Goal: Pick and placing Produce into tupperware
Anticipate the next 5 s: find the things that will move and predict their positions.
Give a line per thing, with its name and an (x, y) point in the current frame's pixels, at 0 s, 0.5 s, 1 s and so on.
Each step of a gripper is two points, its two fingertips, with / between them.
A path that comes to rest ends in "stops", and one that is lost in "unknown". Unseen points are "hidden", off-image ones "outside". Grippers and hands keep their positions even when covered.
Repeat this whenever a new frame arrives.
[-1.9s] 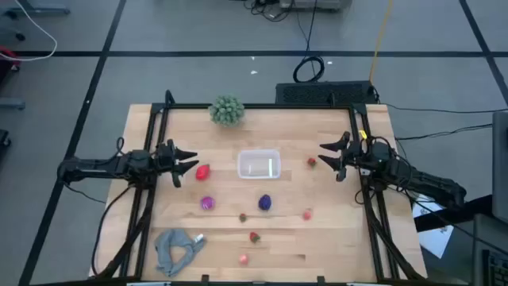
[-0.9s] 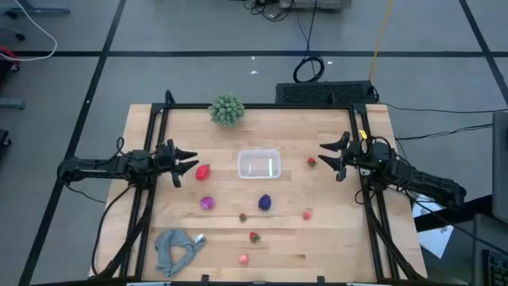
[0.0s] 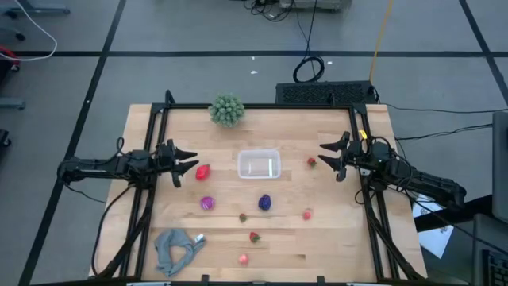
robot's left gripper: (198, 155)/(200, 162) (198, 155)/(200, 162) (198, 153)/(199, 160) (177, 120)/(180, 129) (183, 143)/(187, 151) (188, 155)/(194, 161) (196, 163)/(207, 171) (197, 166)/(209, 174) stops
robot's right gripper: (318, 158)/(319, 149) (318, 158)/(319, 149) (322, 153)/(323, 144) (344, 139)/(344, 126) (331, 126)/(335, 116) stops

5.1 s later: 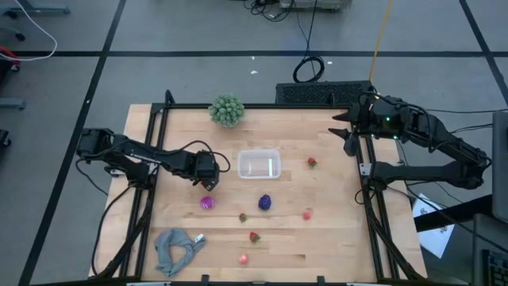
red toy fruit: hidden hidden hidden (202, 175) (203, 179) (200, 181) (197, 183) (194, 185) (192, 187) stops
robot's left gripper: (198, 167)/(209, 176) (199, 168)/(209, 177) (200, 168)/(208, 176) (209, 157)/(217, 166) (200, 164)/(209, 172) (200, 170)/(210, 178) (198, 173)/(207, 181) (196, 174)/(205, 182) (194, 175)/(203, 182) (192, 179)/(201, 187) (187, 180)/(197, 188)

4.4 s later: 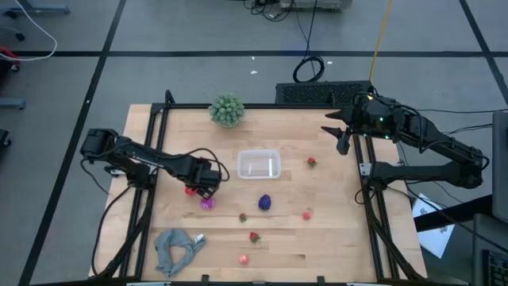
robot's left gripper: (192, 179)/(202, 187) (189, 179)/(198, 187) (185, 183)/(195, 191) (185, 184)/(194, 192) (180, 186)/(190, 194) (180, 186)/(190, 194) (181, 187)/(190, 193) (184, 185)/(192, 192) (201, 169)/(209, 177) (225, 139)/(233, 148) (246, 141)/(251, 152)
robot's right gripper: (322, 126)/(326, 116) (322, 126)/(326, 116) (322, 126)/(326, 115) (323, 125)/(327, 115) (324, 125)/(327, 115) (324, 125)/(327, 115) (324, 125)/(327, 115) (324, 125)/(327, 115) (323, 123)/(327, 113) (325, 120)/(329, 109) (330, 119)/(334, 108)

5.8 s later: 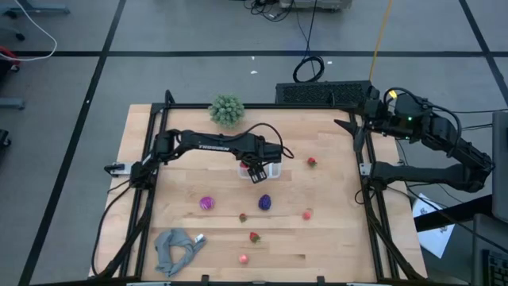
robot's left gripper: (249, 156)/(254, 166) (252, 156)/(256, 166) (253, 156)/(257, 166) (253, 158)/(257, 168) (253, 158)/(257, 168) (253, 158)/(257, 168) (253, 158)/(257, 168) (252, 155)/(258, 171) (249, 151)/(255, 168) (233, 158)/(241, 177) (205, 170)/(215, 186)

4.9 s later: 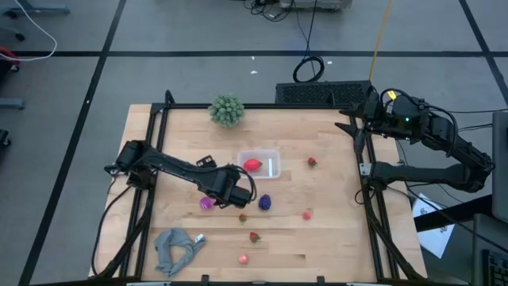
robot's left gripper: (211, 169)/(219, 186) (196, 188)/(212, 200) (198, 192)/(213, 203) (200, 193)/(216, 203) (200, 196)/(215, 205) (200, 196)/(214, 205) (200, 195)/(215, 205) (202, 196)/(212, 203) (202, 197)/(212, 204) (202, 196)/(213, 203) (227, 175)/(235, 182)

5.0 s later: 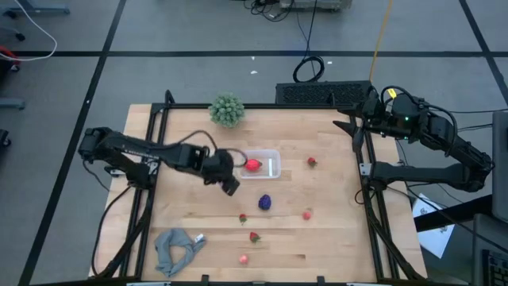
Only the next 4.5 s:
purple toy onion: hidden (250, 153) hidden hidden hidden hidden hidden hidden hidden (262, 163)
robot's left gripper: (227, 175)/(235, 182) (255, 147)/(262, 157) (260, 148)/(267, 158) (265, 151)/(271, 162) (266, 155)/(272, 166) (268, 154)/(274, 165) (267, 156)/(273, 167) (266, 156)/(271, 168) (264, 154)/(271, 169) (265, 146)/(271, 162)

